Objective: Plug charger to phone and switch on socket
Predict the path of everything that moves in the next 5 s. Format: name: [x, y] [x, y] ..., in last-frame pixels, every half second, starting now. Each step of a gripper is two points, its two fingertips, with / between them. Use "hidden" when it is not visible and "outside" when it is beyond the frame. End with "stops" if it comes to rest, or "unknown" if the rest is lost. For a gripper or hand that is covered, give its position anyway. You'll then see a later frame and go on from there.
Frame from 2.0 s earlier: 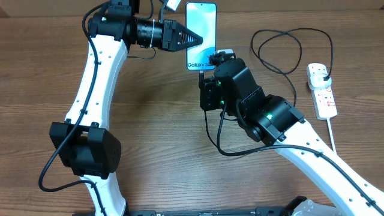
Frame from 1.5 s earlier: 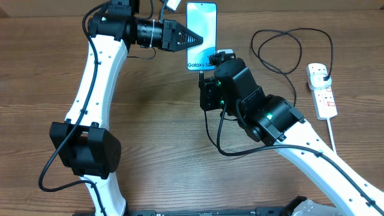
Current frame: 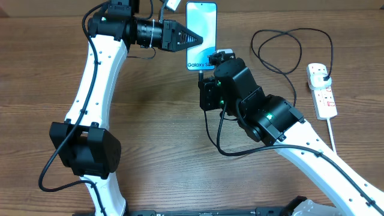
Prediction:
Galaxy smartphone with blue screen: [201, 36] [201, 36] [201, 35] [201, 35] [199, 36] [201, 38] [200, 40] [174, 42] [157, 45] [149, 47] [141, 49]
robot's left gripper: [204, 43]/[204, 43] [204, 43]/[204, 43] [204, 43]/[204, 43] [204, 42]/[204, 42] [203, 43]/[203, 43] [203, 43]/[203, 43] [203, 46]/[203, 46] [172, 46]/[172, 46] [160, 48]/[160, 47] [135, 52]/[135, 52] [134, 52]/[135, 52]
robot's right gripper: [202, 83]/[202, 83] [202, 83]/[202, 83] [202, 83]/[202, 83] [202, 82]/[202, 82] [201, 82]/[201, 82] [200, 83]/[200, 83] [201, 77]/[201, 77] [203, 90]/[215, 90] [189, 80]/[217, 82] [176, 65]/[204, 69] [177, 70]/[202, 73]

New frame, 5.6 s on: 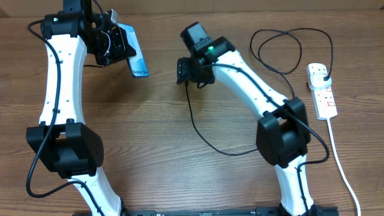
Galaxy smartphone with blue screen: [133, 50] [133, 50] [133, 50] [133, 50] [133, 50] [133, 50] [133, 50] [137, 46] [151, 28] [156, 13] [150, 14]
black charger cable: [269, 83] [269, 83] [269, 83] [269, 83] [269, 83] [269, 83] [269, 83] [269, 83] [267, 76] [263, 76] [262, 77]
robot's left gripper: [134, 52]/[135, 52] [134, 52]/[135, 52] [134, 52]/[135, 52] [134, 52]/[135, 52] [134, 52]/[135, 52] [134, 52]/[135, 52] [134, 52]/[135, 52] [138, 49]/[138, 49] [155, 29]/[155, 29] [160, 10]/[160, 10] [148, 15]/[148, 14]
robot's right gripper: [180, 77]/[199, 78] [179, 84]/[191, 83] [182, 86]/[192, 85] [183, 88]/[191, 87] [188, 86]/[192, 85] [188, 86]/[192, 86] [188, 87]/[190, 87] [188, 86]/[188, 86] [188, 61]/[188, 61] [185, 58]/[185, 58] [181, 60]/[203, 58]

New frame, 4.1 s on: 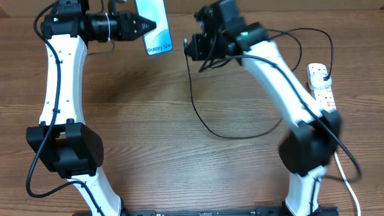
Galaxy smartphone with blue screen: [154, 23] [157, 11] [144, 18] [123, 34] [118, 37] stops
black charger cable: [266, 74] [262, 76] [262, 77] [262, 78] [262, 79] [264, 80] [272, 86] [276, 90] stops
robot's left gripper: [157, 24]/[157, 24] [160, 9]/[160, 9] [141, 21]/[141, 21] [124, 36]/[124, 36] [119, 38]/[120, 38] stops
robot's right gripper: [187, 51]/[187, 51] [182, 59]/[182, 59] [180, 60]/[206, 59] [169, 102]/[185, 98] [177, 108]/[184, 107] [183, 112]/[183, 112] [204, 133]/[204, 133] [212, 150]/[222, 147] [200, 128]/[228, 125] [203, 96]/[226, 98] [203, 104]/[218, 104]

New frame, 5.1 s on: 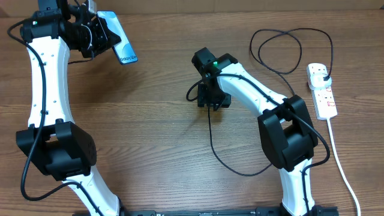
Galaxy smartphone with blue screen: [118, 38] [118, 38] [118, 38] [118, 38] [118, 38] [118, 38] [118, 38] [128, 29] [142, 23] [151, 22] [141, 28]
black charger cable: [275, 90] [275, 90] [275, 90] [275, 90] [275, 90] [275, 90] [275, 90] [272, 88] [265, 84] [258, 82] [257, 83]
robot's left gripper: [120, 39]/[120, 38] [120, 39]/[120, 39] [120, 39]/[120, 39] [120, 39]/[120, 39] [120, 39]/[120, 39] [120, 39]/[120, 39] [120, 39]/[120, 39] [131, 29]/[131, 29] [142, 18]/[142, 18] [161, 22]/[161, 22] [138, 33]/[138, 33]
robot's right gripper: [204, 105]/[218, 105] [207, 107]/[216, 107] [209, 107]/[213, 107] [208, 108]/[213, 108] [209, 110]/[211, 110] [208, 109]/[211, 109] [208, 108]/[209, 108] [199, 104]/[199, 104] [181, 79]/[181, 79] [168, 90]/[168, 90] [171, 88]/[190, 84]

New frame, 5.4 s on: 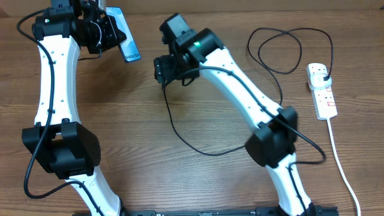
Galaxy smartphone with blue screen: [124, 35] [117, 38] [115, 39] stops
black charger cable: [257, 83] [257, 83] [257, 83] [257, 83] [259, 85] [262, 87] [268, 91] [272, 94] stops
robot's left gripper: [125, 36]/[125, 36] [117, 39]/[117, 39] stops
robot's right gripper: [159, 77]/[180, 74] [160, 85]/[170, 82] [163, 93]/[172, 90] [162, 92]/[169, 89] [165, 91]/[166, 90] [178, 107]/[178, 107] [193, 127]/[193, 127] [189, 135]/[200, 129] [187, 132]/[193, 129] [189, 134]/[195, 132] [195, 119]/[205, 116]

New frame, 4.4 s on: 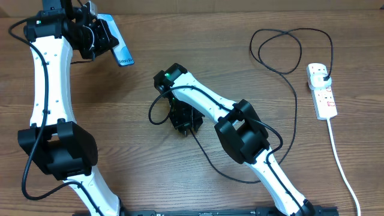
Galaxy smartphone with blue screen: [115, 40] [116, 41] [116, 41] [116, 41] [116, 41] [116, 41] [116, 41] [116, 41] [124, 36] [138, 26] [145, 23]
black charger cable: [272, 94] [272, 94] [272, 94] [272, 94] [272, 94] [272, 94] [272, 94] [271, 93] [270, 91] [264, 85] [258, 80]
robot's left gripper: [117, 41]/[117, 41] [117, 41]/[117, 41] [117, 42]/[118, 42] [118, 42]/[118, 42] [118, 42]/[118, 42] [118, 42]/[118, 42] [118, 42]/[118, 42] [118, 42]/[118, 42] [125, 39]/[125, 39] [144, 27]/[144, 27] [148, 25]/[148, 25]
robot's right gripper: [188, 134]/[196, 130] [196, 127]/[203, 124] [191, 129]/[211, 121] [193, 129]/[204, 124] [190, 129]/[198, 126] [190, 130]/[198, 127] [191, 130]/[196, 128] [192, 129]/[194, 128] [188, 126]/[188, 126] [176, 90]/[176, 90] [165, 82]/[165, 82]

